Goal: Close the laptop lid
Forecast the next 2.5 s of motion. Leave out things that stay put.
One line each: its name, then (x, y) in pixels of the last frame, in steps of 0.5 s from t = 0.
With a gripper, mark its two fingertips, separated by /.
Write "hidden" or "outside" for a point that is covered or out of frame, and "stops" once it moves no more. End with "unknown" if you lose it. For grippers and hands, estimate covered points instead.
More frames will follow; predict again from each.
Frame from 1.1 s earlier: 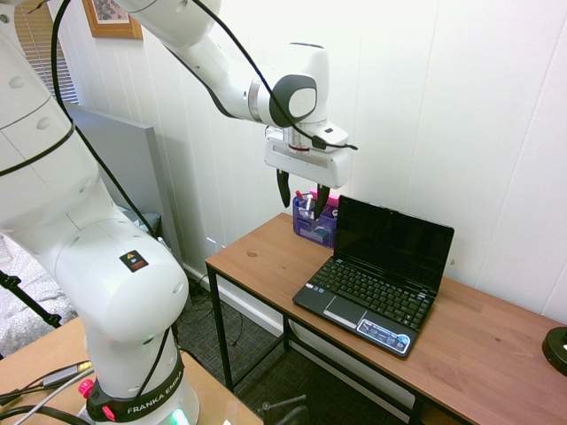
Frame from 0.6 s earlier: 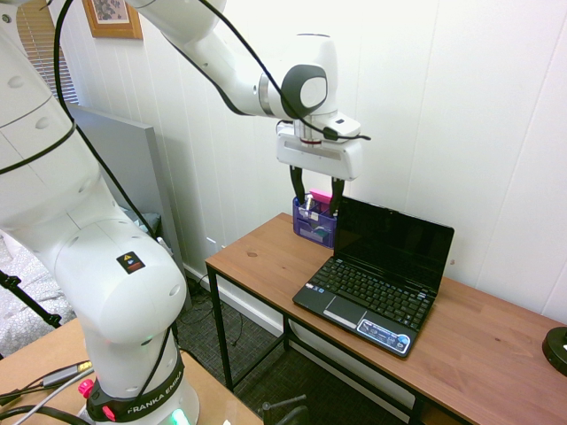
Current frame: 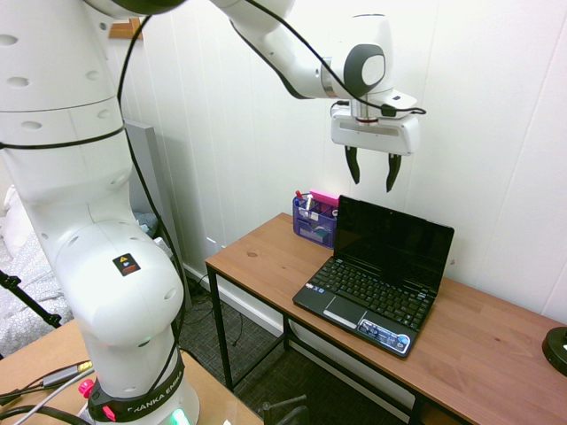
black laptop: (377, 275) (377, 275) (377, 275) (377, 276) (375, 280) (369, 290)
gripper: (392, 188)/(362, 181) (408, 196)/(384, 188) (404, 211)/(391, 206) (395, 223)/(393, 221) (387, 228)/(387, 228) (377, 246)/(377, 246)

